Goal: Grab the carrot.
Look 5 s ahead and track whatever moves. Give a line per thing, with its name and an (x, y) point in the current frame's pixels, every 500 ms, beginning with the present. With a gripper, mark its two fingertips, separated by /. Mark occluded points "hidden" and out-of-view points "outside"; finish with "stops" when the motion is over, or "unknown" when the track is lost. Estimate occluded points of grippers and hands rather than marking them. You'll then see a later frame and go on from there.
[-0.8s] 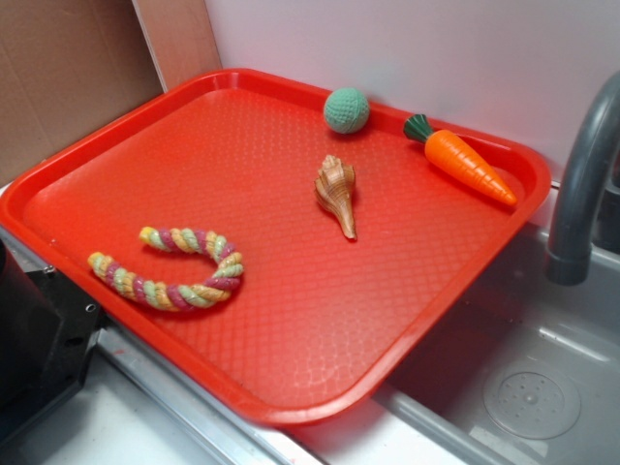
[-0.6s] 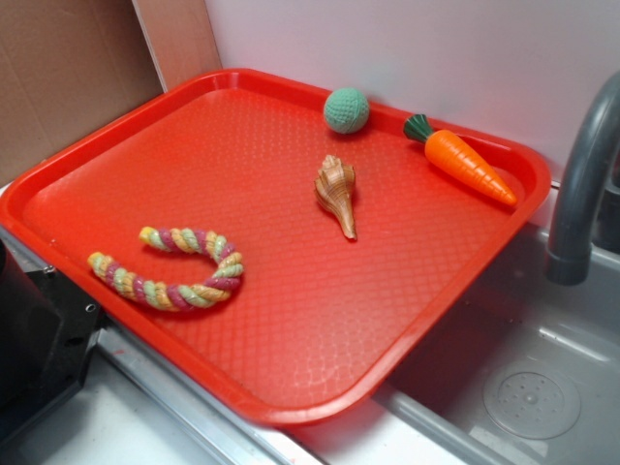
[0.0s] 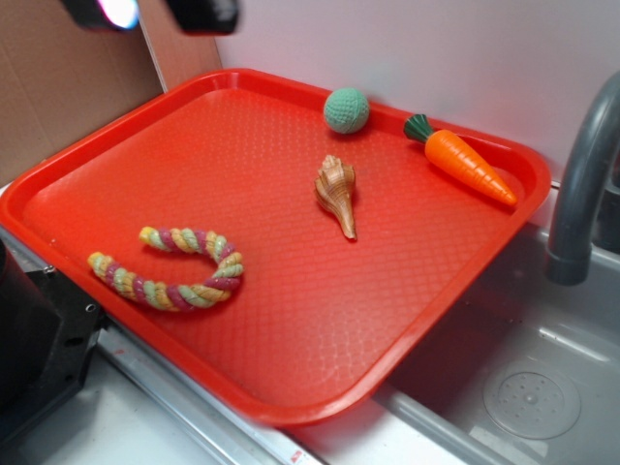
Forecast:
orange toy carrot: (459, 161) (459, 161) (459, 161) (459, 161) (428, 141) (423, 136) (426, 136) stops
brown conch shell: (336, 193) (336, 193) (336, 193) (336, 193) (336, 193) (334, 194) (322, 202) (318, 205) stops
robot's right gripper: (137, 29)/(216, 29) (171, 49)/(251, 34) (272, 107)/(352, 111) (361, 145)/(439, 153) (391, 158)/(465, 165) (374, 181)/(437, 185) (342, 120)/(420, 116) (365, 115)/(440, 111) (369, 123)/(441, 122) (379, 131)/(450, 129) (360, 152)/(432, 149)

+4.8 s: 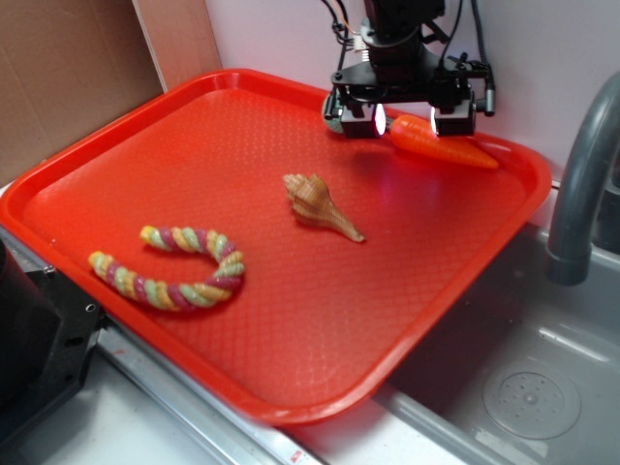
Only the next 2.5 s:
orange toy carrot: (429, 138) (428, 136) (427, 136) (427, 136) (397, 145) (358, 157)
green crocheted ball: (342, 110) (342, 110) (342, 110) (342, 110) (287, 98) (217, 83)
brown conch shell: (318, 205) (318, 205) (318, 205) (318, 205) (313, 210) (307, 215)
robot's right gripper: (372, 141)/(444, 137) (352, 154)/(426, 153) (352, 101)/(427, 94) (356, 117)/(427, 115) (368, 155)/(436, 154) (345, 173)/(398, 169)

